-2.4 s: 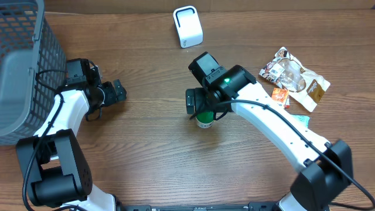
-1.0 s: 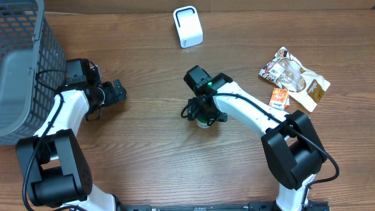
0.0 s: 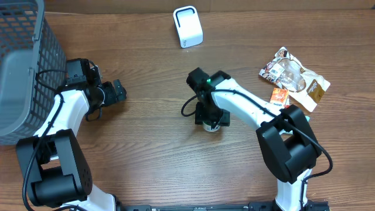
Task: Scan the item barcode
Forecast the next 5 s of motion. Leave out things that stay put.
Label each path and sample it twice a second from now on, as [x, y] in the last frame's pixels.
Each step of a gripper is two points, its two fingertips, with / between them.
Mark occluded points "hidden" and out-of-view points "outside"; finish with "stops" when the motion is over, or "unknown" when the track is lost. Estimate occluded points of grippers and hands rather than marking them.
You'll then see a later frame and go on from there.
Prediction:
small jar with green lid: [212, 121] [195, 120] [185, 124] [183, 126] [183, 128] [187, 122] [196, 101] hidden hidden hidden [185, 4]
robot's right gripper: [203, 123]/[220, 124] [183, 118]/[199, 124] [173, 124]/[188, 133] [171, 125]/[186, 136] [171, 127]/[186, 140] [171, 122]/[186, 133] [186, 96]/[202, 99] [200, 58]/[219, 56] [194, 41]/[211, 37] [183, 9]/[199, 3] outside

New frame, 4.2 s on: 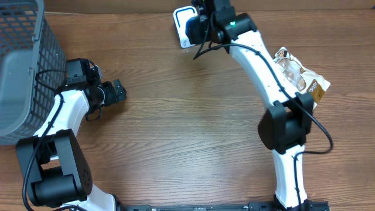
small jar with green lid: hidden hidden [185, 4] [187, 5] [187, 6] [206, 34] [225, 61] [244, 89] [250, 86] stops
robot's right gripper: [187, 30]/[203, 25] outside [180, 7]/[196, 1] [182, 8]/[197, 5] [181, 10]/[196, 8] [187, 2]/[203, 1] [219, 56]/[238, 55] [235, 92]/[252, 92] [235, 90]/[261, 92] [236, 67]/[263, 68] [232, 63]/[259, 64]

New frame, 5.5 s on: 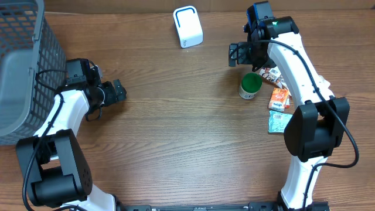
robot's right gripper: [232, 63]/[259, 64] [229, 63]/[256, 63] [225, 50]/[256, 49] [247, 42]/[285, 39] [291, 72]/[336, 65] [313, 118]/[359, 108] [301, 115]/[343, 102] [278, 127]/[317, 110] [261, 123]/[294, 110] [249, 126]/[278, 117] [250, 125]/[279, 117]

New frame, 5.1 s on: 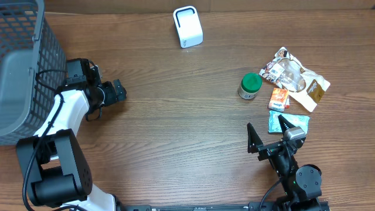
robot's left gripper: [100, 102]/[123, 92] [100, 102]/[123, 92] [100, 102]/[123, 91] [67, 73]/[99, 63] [81, 73]/[117, 69] [103, 107]/[135, 108] [104, 117]/[136, 120] [76, 114]/[114, 115] [59, 118]/[99, 116] [78, 116]/[114, 114] [95, 124]/[127, 123]

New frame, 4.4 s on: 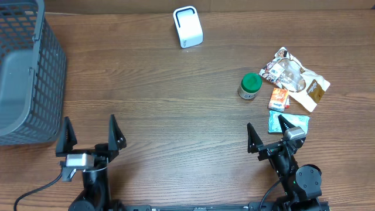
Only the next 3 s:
robot's left gripper: [72, 117]/[110, 115] [94, 123]/[126, 122] stops

